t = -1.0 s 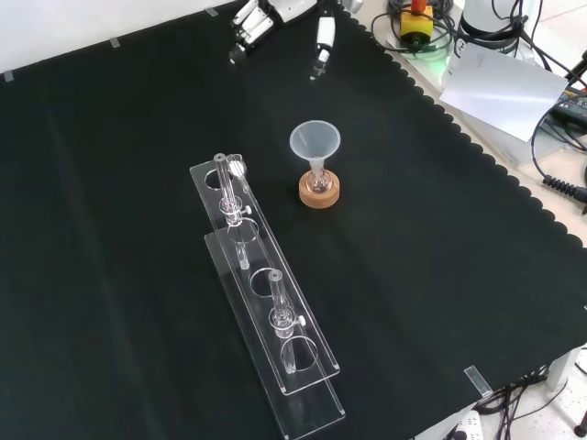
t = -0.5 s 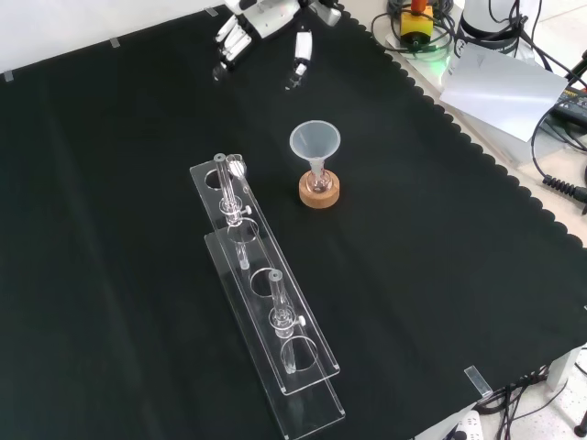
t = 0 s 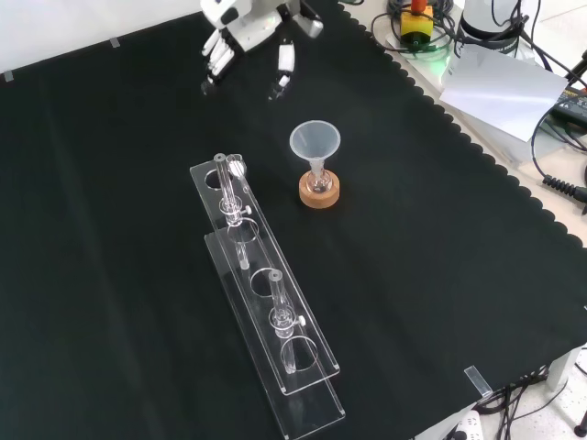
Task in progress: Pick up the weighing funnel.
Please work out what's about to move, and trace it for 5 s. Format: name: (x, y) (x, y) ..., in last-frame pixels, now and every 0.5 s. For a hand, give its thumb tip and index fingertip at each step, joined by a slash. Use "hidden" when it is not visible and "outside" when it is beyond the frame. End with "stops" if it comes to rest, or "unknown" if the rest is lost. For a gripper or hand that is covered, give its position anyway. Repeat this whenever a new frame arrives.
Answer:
white five-fingered robot hand: (271, 99)/(206, 93) (263, 133)/(201, 131) (266, 141)/(205, 141) (269, 150)/(209, 152) (270, 155)/(211, 157) (268, 156)/(211, 158) (265, 159)/(210, 159) (263, 161)/(211, 161) (264, 164)/(213, 163) (262, 165)/(213, 163) (259, 166)/(213, 164)

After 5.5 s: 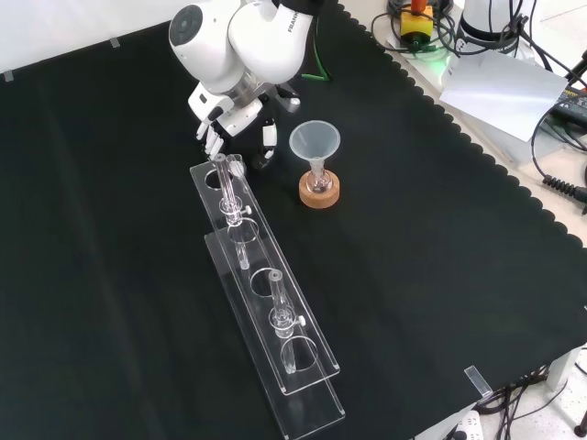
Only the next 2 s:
small glass weighing funnel: (238, 171) (238, 166) (238, 161) (234, 148) (229, 130)
white five-fingered robot hand: (257, 167)/(214, 164) (256, 163)/(214, 162) (254, 158)/(214, 160) (251, 147)/(212, 146) (247, 130)/(207, 125)

